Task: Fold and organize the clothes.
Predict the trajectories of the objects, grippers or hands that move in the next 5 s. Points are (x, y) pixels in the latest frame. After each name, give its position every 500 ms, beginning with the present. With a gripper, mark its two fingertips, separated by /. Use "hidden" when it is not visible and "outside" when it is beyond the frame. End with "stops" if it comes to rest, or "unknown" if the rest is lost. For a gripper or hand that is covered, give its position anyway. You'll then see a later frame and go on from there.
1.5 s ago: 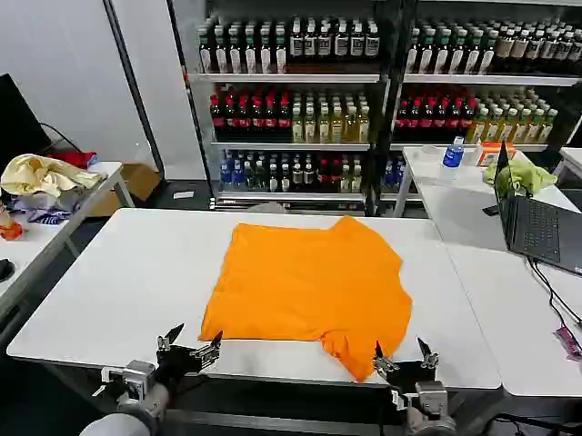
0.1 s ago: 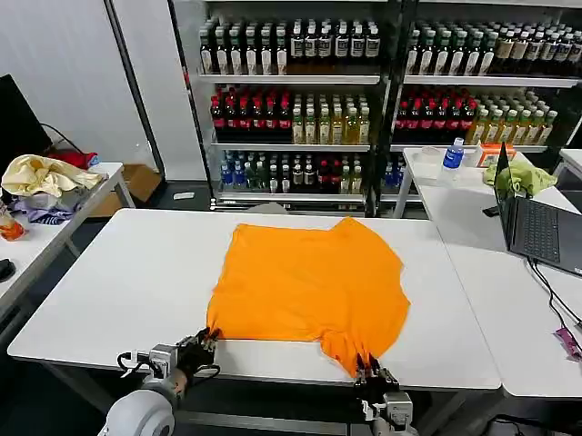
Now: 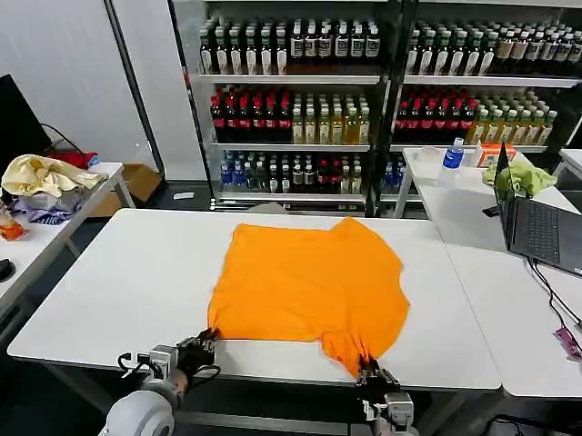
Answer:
orange T-shirt: (315, 289) (315, 287) (315, 285) (314, 283) (313, 279) (311, 275) (312, 275) (313, 275) (314, 275) stops
robot's left gripper: (216, 329)/(216, 329) (216, 322)/(216, 322) (208, 316)/(209, 316) (210, 305)/(210, 306) (221, 292)/(221, 292) (227, 283)/(228, 283) (218, 284)/(245, 288) (212, 293)/(240, 296) (225, 298)/(228, 298) (225, 302)/(226, 302) (225, 305)/(225, 305)
robot's right gripper: (366, 366)/(366, 366) (375, 352)/(375, 352) (394, 328)/(394, 328) (390, 300)/(390, 300) (378, 275)/(378, 275) (377, 272)/(377, 272) (359, 276)/(388, 268) (370, 284)/(400, 277) (404, 300)/(408, 299) (400, 309)/(400, 309) (402, 312)/(402, 312)

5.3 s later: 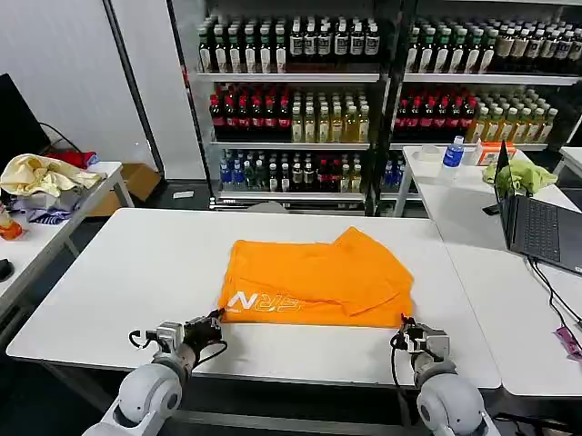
orange T-shirt: (317, 283) (318, 302) (315, 308) (313, 314) (311, 318) (310, 318) (308, 318) (306, 318) (305, 317) stops
robot's left gripper: (223, 308)/(224, 308) (219, 326)/(219, 326) (195, 336)/(226, 340) (188, 315)/(219, 319) (203, 283)/(230, 285) (215, 259)/(241, 261) (235, 263)/(238, 264) (238, 267)/(239, 267) (238, 270)/(239, 270) (231, 264)/(231, 264) (228, 262)/(228, 263)
robot's right gripper: (404, 315)/(404, 315) (408, 335)/(410, 335) (399, 342)/(434, 337) (392, 301)/(424, 296) (371, 263)/(399, 260) (363, 246)/(389, 243) (367, 248)/(370, 248) (365, 253)/(365, 253) (365, 251)/(365, 251) (368, 236)/(368, 236) (379, 235)/(379, 235)

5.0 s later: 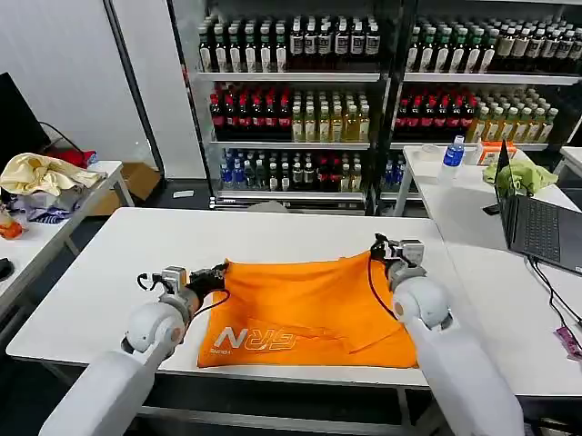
orange T-shirt: (307, 313) (311, 324) (313, 331) (313, 332) (314, 332) (314, 333) (315, 333) (279, 328) (216, 318) (230, 319) (244, 320)
robot's left gripper: (228, 262)/(228, 263) (233, 281)/(233, 281) (231, 303)/(232, 303) (215, 306)/(243, 312) (203, 306)/(232, 308) (223, 321)/(224, 321) (227, 328)/(227, 328) (190, 313)/(190, 312) (129, 279)/(130, 279) (181, 274)/(182, 274) (233, 284)/(234, 284)
robot's right gripper: (379, 235)/(379, 235) (393, 258)/(393, 258) (387, 287)/(401, 285) (380, 299)/(411, 296) (398, 306)/(431, 304) (407, 313)/(441, 312) stops

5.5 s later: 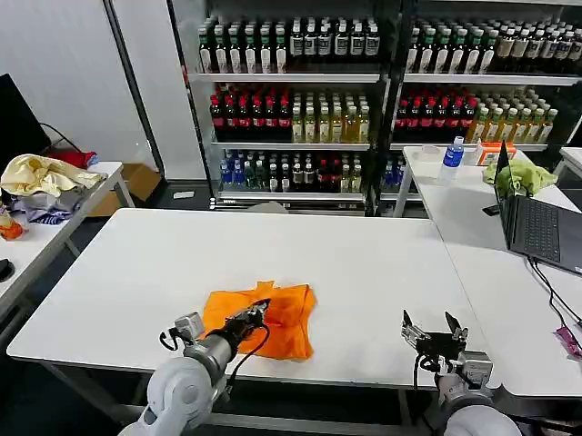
orange T-shirt: (258, 322) (258, 322) (258, 322) (257, 322) (258, 322) (258, 322) (251, 320) (208, 306) (155, 305) (157, 313) (201, 316)
robot's left gripper: (254, 300)/(276, 294) (262, 301)/(287, 294) (203, 306)/(229, 299) (184, 314)/(210, 307) (199, 316)/(219, 309) (217, 310)/(217, 310) (218, 306)/(218, 306) (176, 279)/(176, 279) (114, 237)/(114, 237) (195, 299)/(196, 300) (247, 300)/(248, 300)

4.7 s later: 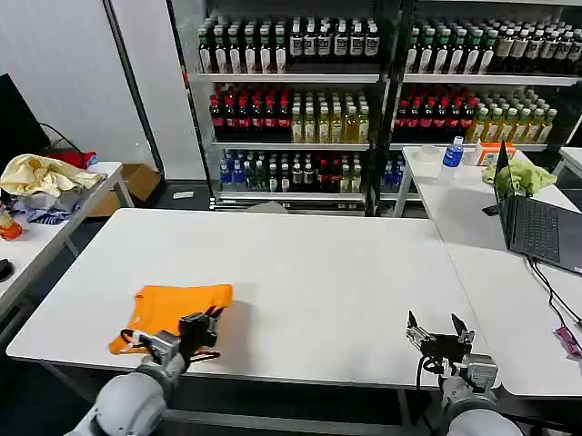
orange T-shirt: (173, 318) (220, 314) (253, 309) (258, 311) (257, 311) (256, 311) (258, 311) (279, 308) (305, 308) (311, 309) (311, 309)
robot's left gripper: (219, 305)/(220, 305) (268, 293)/(268, 294) (289, 279)/(316, 292) (238, 275)/(266, 278) (173, 278)/(202, 275) (159, 278)/(189, 274) (157, 278)/(186, 273) (159, 280)/(188, 275) (164, 282)/(192, 276) (165, 283)/(195, 279) (174, 281)/(205, 279)
robot's right gripper: (412, 311)/(448, 313) (410, 307)/(445, 308) (399, 300)/(433, 301) (347, 291)/(377, 292) (291, 285)/(319, 287) (292, 294)/(307, 294) (303, 298)/(303, 298) (320, 299)/(320, 299) (337, 298)/(364, 301) (359, 282)/(388, 281) (392, 282)/(427, 278)

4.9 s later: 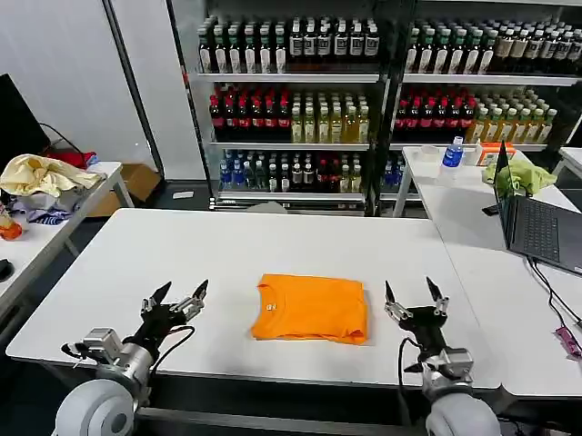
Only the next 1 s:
robot's right gripper: (387, 281)/(421, 277) (402, 286)/(439, 282) (406, 286)/(445, 283)

